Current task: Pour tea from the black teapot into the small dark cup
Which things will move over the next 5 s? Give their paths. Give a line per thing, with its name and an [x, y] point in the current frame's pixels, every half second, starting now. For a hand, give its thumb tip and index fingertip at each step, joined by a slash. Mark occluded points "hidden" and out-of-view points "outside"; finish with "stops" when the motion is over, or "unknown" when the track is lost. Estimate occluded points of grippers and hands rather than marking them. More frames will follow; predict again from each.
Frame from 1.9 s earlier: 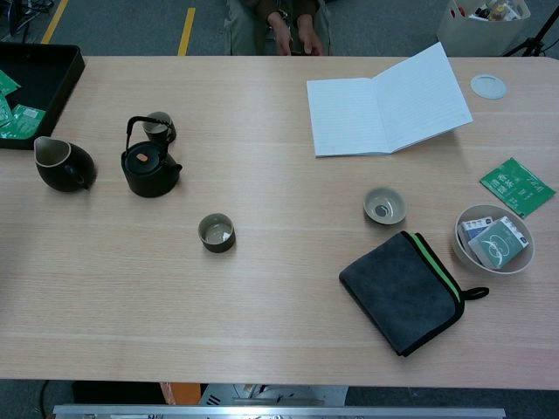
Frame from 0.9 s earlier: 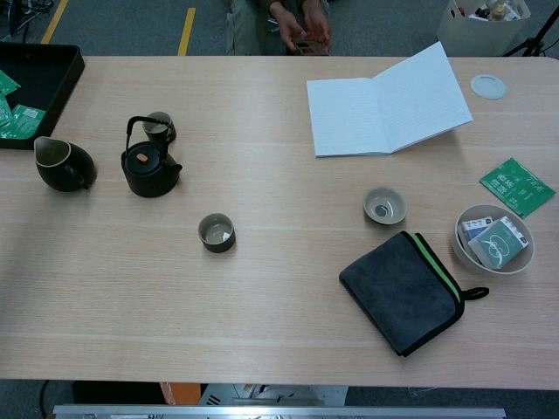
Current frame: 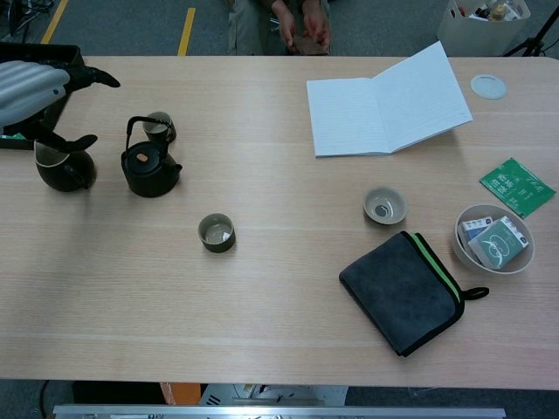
black teapot: [150, 163] [150, 163] [150, 163] [150, 163] [149, 165] [143, 173] [141, 175] [140, 179] stops
smartphone: [309, 46] [316, 47] [319, 46] [316, 45] [300, 46] [318, 37] [365, 20] [381, 10] [389, 11] stops
five-fingered robot hand: [97, 137]/[120, 85] [131, 133]/[144, 94] [161, 126]/[162, 102] [175, 126]/[171, 113] [177, 132]/[171, 126] [174, 138]/[165, 133] [159, 138]/[144, 134] [129, 157]/[112, 152] [114, 163]/[106, 151] [121, 193]/[120, 175] [129, 198]/[129, 187]
human hand on the left: [293, 34]/[291, 47] [300, 40]/[299, 52] [306, 41]/[304, 54] [303, 38]/[300, 51] [282, 38]/[282, 51] [295, 33]/[300, 44] [340, 16]/[347, 27] [357, 10]/[364, 17] [368, 7]/[373, 23] [372, 7]/[379, 17] [367, 9]/[374, 19]
human hand on the right: [318, 35]/[325, 48] [327, 33]/[331, 45] [329, 33]/[335, 46] [325, 32]/[332, 44] [310, 32]/[313, 44] [326, 28]/[322, 40] [369, 10]/[364, 23] [387, 3]/[381, 14] [397, 3]/[390, 14] [403, 2]/[396, 12] [399, 2]/[391, 14]

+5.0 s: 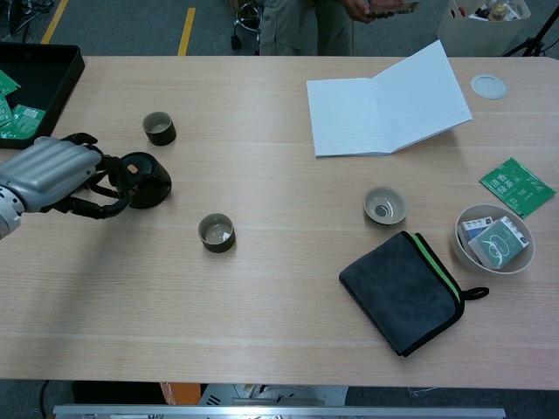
black teapot: [137, 181] [137, 181] [137, 182] [137, 184] [139, 185] [140, 183] [127, 168] [117, 165] [112, 162] [103, 157] [110, 169]
five-fingered robot hand: [129, 197]/[129, 187] [132, 205]/[128, 194] [135, 214]/[124, 195] [136, 221]/[121, 207] [144, 212]/[123, 213] [154, 186]/[138, 188] [142, 150]/[125, 154] [128, 121]/[109, 130] [120, 119]/[103, 125] [119, 123]/[104, 128] [130, 144]/[117, 143]

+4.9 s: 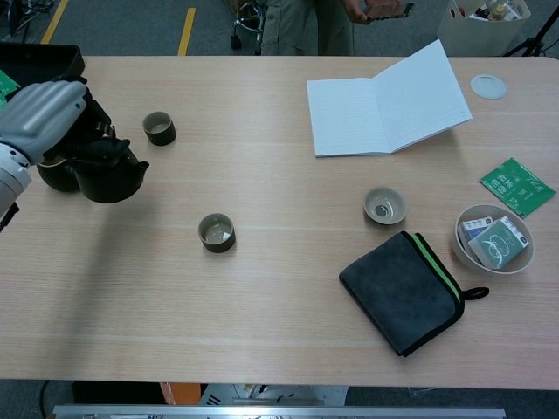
black teapot: [108, 167] [124, 180] [146, 192] [171, 198] [177, 196] [173, 195] stops
smartphone: [389, 11] [390, 11] [391, 10] [391, 11] [390, 13] [389, 13] [389, 12] [388, 13] [388, 14] [384, 22] [386, 19]
five-fingered robot hand: [128, 141]/[114, 141] [142, 162]/[131, 155] [163, 179]/[154, 169] [188, 189]/[181, 180] [197, 194]/[193, 186] [197, 199]/[195, 190] [199, 201]/[196, 192] [200, 201]/[197, 192] stops

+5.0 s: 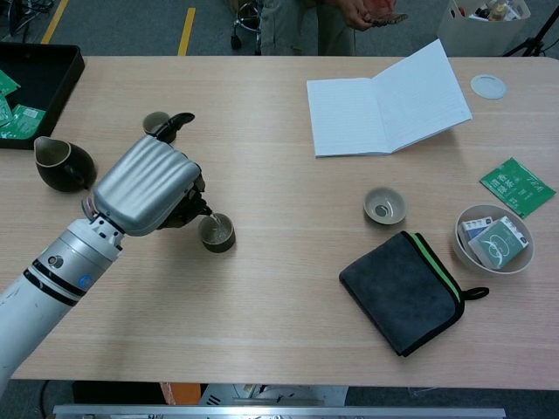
black teapot: [171, 192] [170, 193] [166, 194] [167, 192] [169, 185] [165, 179] [161, 181] [161, 181] [171, 183] stops
five-fingered robot hand: [202, 201]/[201, 190] [200, 202]/[199, 191] [196, 203]/[193, 192] [187, 193]/[185, 182] [179, 176]/[177, 166] [173, 168]/[168, 158] [174, 166]/[164, 159] [180, 158]/[164, 157] [183, 153]/[175, 150] [183, 145]/[185, 125] [110, 149]/[113, 109]

